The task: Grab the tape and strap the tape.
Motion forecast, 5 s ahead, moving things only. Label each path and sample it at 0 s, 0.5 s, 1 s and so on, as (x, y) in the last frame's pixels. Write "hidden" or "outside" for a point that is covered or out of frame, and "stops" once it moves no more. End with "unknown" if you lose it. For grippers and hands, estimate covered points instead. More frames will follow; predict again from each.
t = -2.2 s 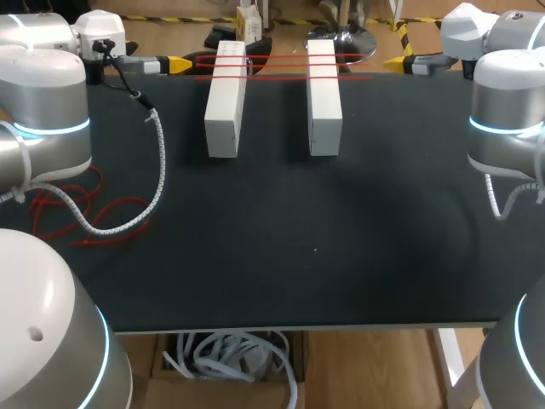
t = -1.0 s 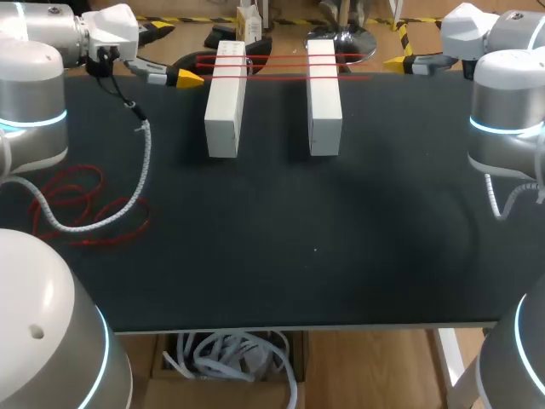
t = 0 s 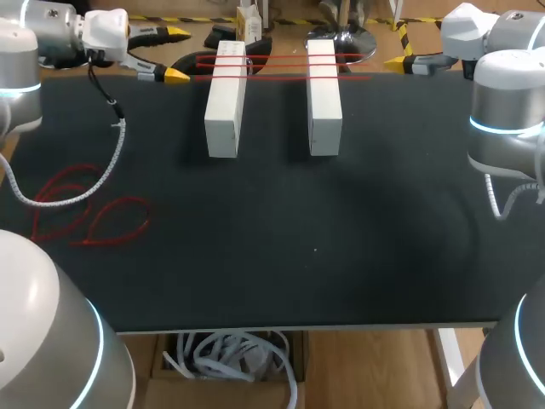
red cable tie: (283, 78) (283, 78) (283, 78) (283, 78) (283, 78) (283, 78) (283, 78) (283, 78) (283, 78) (286, 68) (289, 58)
robot's left gripper: (186, 55) (188, 66) (190, 73) (190, 75) (193, 74) (194, 75) (196, 77) (196, 78) (199, 73) (203, 55) (205, 45)

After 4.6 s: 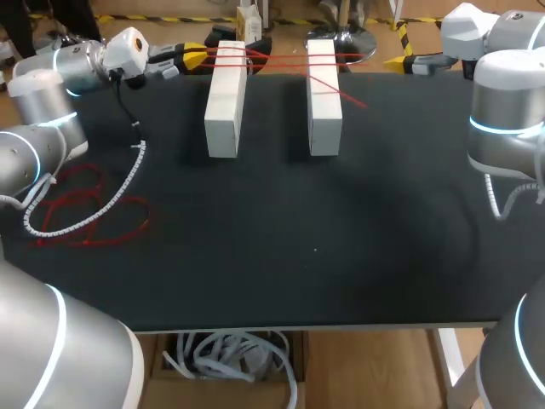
red cable tie: (287, 66) (290, 56) (293, 53) (298, 47) (304, 39) (307, 30) (311, 19) stops
robot's left gripper: (202, 51) (205, 44) (205, 43) (210, 35) (210, 29) (214, 17) (211, 4) outside stops
robot's right gripper: (413, 44) (413, 44) (413, 44) (413, 44) (413, 44) (413, 44) (413, 44) (413, 44) (413, 44) (436, 45) (451, 62)

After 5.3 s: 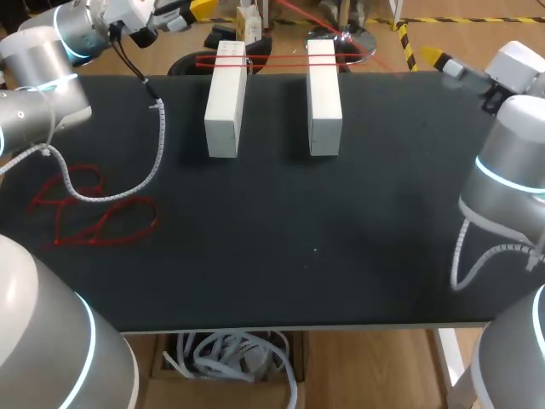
robot's right gripper: (449, 68) (440, 75) (418, 84) (394, 82) (386, 78) (384, 82) (379, 67) (371, 58) (375, 52) stops

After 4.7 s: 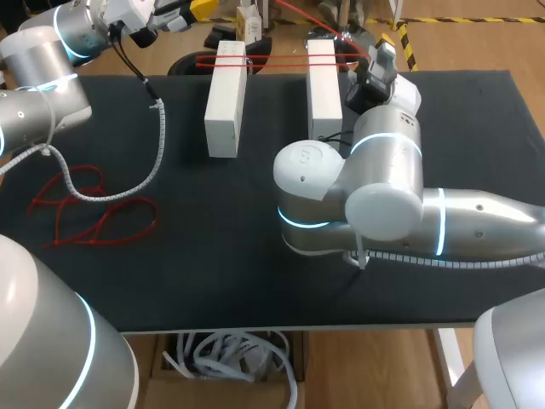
red cable tie: (313, 17) (313, 17) (313, 17) (313, 17) (313, 18) (314, 14) (322, 11) (325, 6) stops
robot's left gripper: outside outside outside outside outside (216, 0) outside outside outside stops

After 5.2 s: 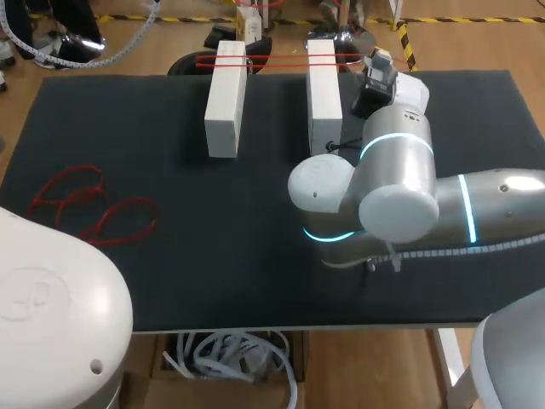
red cable tie: (324, 2) (323, 16) (316, 36) (317, 37) (314, 37) (312, 36) (310, 36) (304, 37) (303, 32) (305, 24) (297, 30)
robot's right gripper: (377, 54) (389, 46) (393, 34) (390, 22) (383, 22) (379, 6) (379, 6) outside outside outside outside

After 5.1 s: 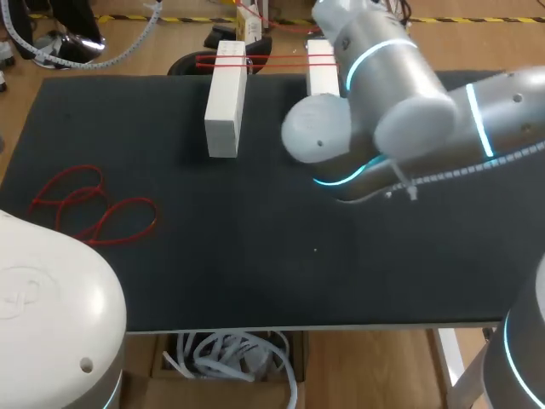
red cable tie: (295, 31) (285, 28) (274, 26) hidden hidden hidden hidden hidden (298, 5) stops

